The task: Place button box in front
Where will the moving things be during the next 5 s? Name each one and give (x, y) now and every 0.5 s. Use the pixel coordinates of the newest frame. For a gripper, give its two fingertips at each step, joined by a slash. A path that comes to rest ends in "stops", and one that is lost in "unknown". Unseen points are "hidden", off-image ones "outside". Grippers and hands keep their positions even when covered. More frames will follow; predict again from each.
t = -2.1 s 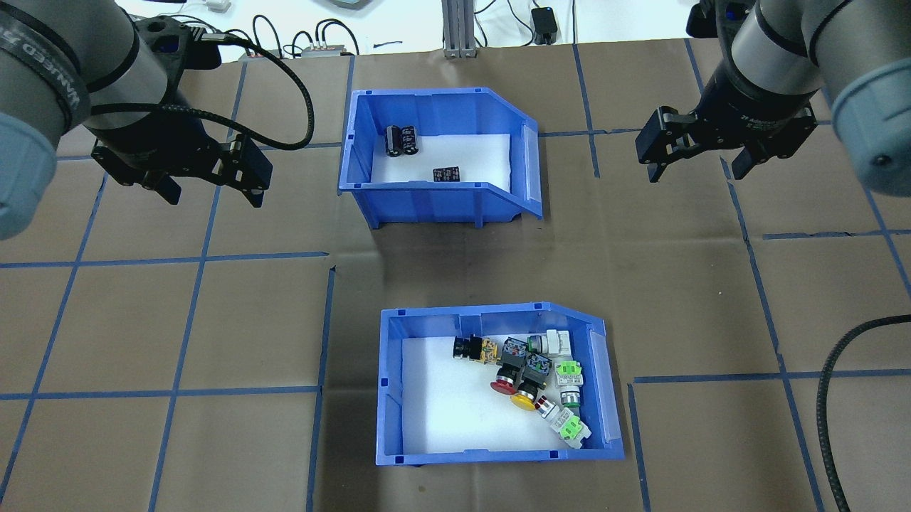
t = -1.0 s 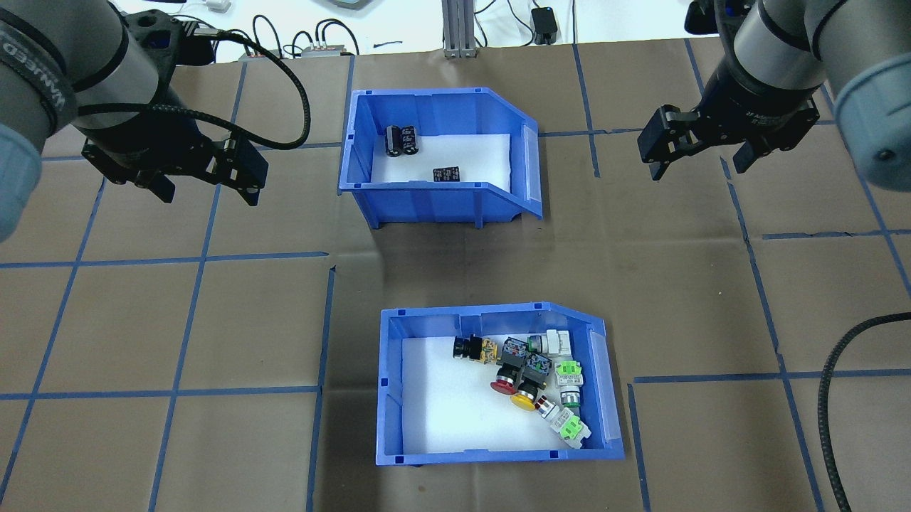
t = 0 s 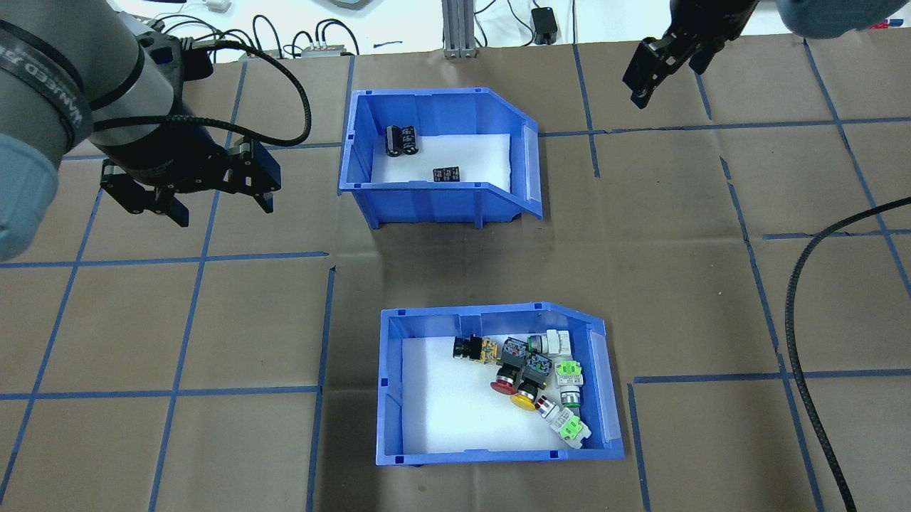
blue bin with push buttons: (498, 384) (498, 384) (498, 384) (498, 384) (498, 384) (498, 384) (498, 384) (498, 384) (500, 375) (483, 346) (440, 301)
blue bin with black capacitors: (441, 156) (441, 156) (441, 156) (441, 156) (441, 156) (441, 156) (441, 157) (442, 157) (486, 122) (574, 90) (680, 79)
robot's left gripper: (188, 219)/(266, 206) (221, 312)/(290, 272) (299, 406)/(343, 335) (372, 479)/(397, 399) (433, 473)/(443, 397) (453, 483)/(459, 411) (455, 484)/(461, 413) (464, 469)/(467, 414) (467, 445)/(467, 436) (470, 422)/(470, 422) (400, 366)/(400, 366)
robot's right gripper: (639, 101)/(693, 69) (606, 76)/(643, 35) (531, 81)/(554, 38) (443, 144)/(454, 98) (423, 203)/(425, 157) (416, 222)/(417, 176) (417, 210)/(417, 197) (419, 199)/(419, 195) (454, 164)/(454, 162) (556, 121)/(555, 119) (680, 119)/(680, 117)

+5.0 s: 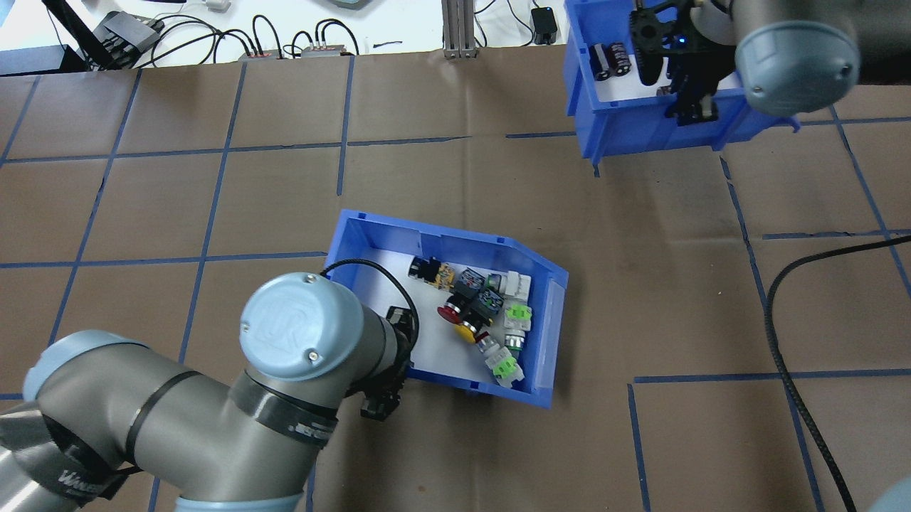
blue bin with push buttons: (444, 306) (405, 230) (432, 148) (463, 124) (478, 121) (465, 134) stops
blue bin with black capacitors: (675, 77) (745, 119) (758, 187) (749, 237) (737, 269) (713, 278) (675, 296) (655, 303) (608, 305) (568, 306) (543, 303)
robot's left gripper: (407, 371)/(407, 371) (359, 285)/(359, 285) (392, 192)/(392, 191) (437, 161)/(437, 156) (455, 171)/(454, 142) (448, 162)/(448, 113) (361, 143)/(386, 93) (264, 153)/(330, 118) (208, 192)/(290, 193) (205, 249)/(284, 257) (195, 253)/(276, 259)
robot's right gripper: (672, 117)/(672, 115) (760, 168)/(759, 165) (775, 245)/(774, 242) (770, 307)/(770, 304) (757, 334)/(757, 331) (732, 343)/(731, 340) (683, 363)/(682, 360) (657, 366)/(657, 364) (592, 369)/(591, 367) (548, 370)/(547, 367) (524, 367)/(524, 365)

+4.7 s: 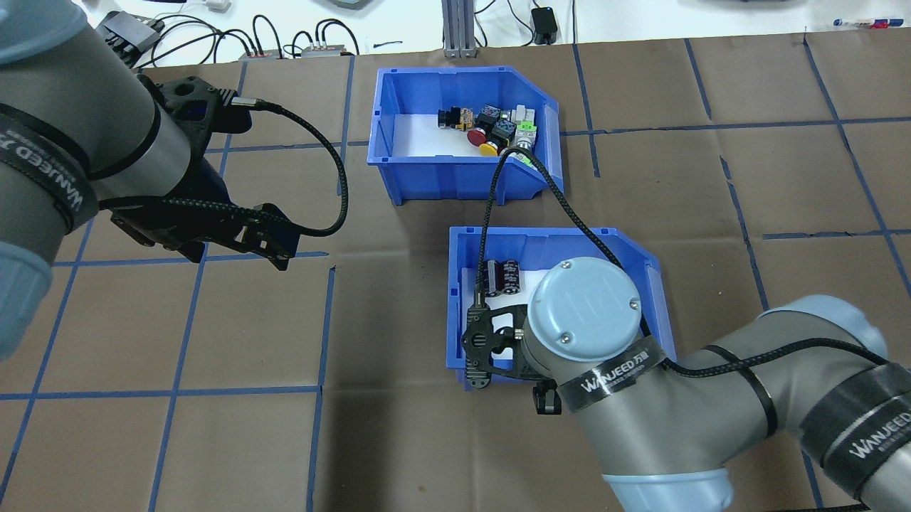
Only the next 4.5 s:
blue bin with black capacitors: (558, 306) (534, 302) (522, 306) (519, 322) stops
robot's left gripper: (202, 254)/(281, 261) (197, 253)/(277, 259) (199, 254)/(277, 262) (197, 255)/(275, 264) (196, 260)/(275, 268) (198, 264)/(276, 271) (198, 263)/(276, 271) (189, 262)/(267, 269) (165, 253)/(241, 254) (170, 248)/(244, 248)
robot's right gripper: (537, 369)/(537, 367) (512, 365)/(512, 362) (497, 367)/(497, 364) (494, 393)/(494, 379) (491, 428)/(491, 362) (497, 408)/(501, 341) (548, 354)/(565, 286) (642, 256)/(684, 197) (674, 174)/(749, 157) (645, 138)/(721, 143)

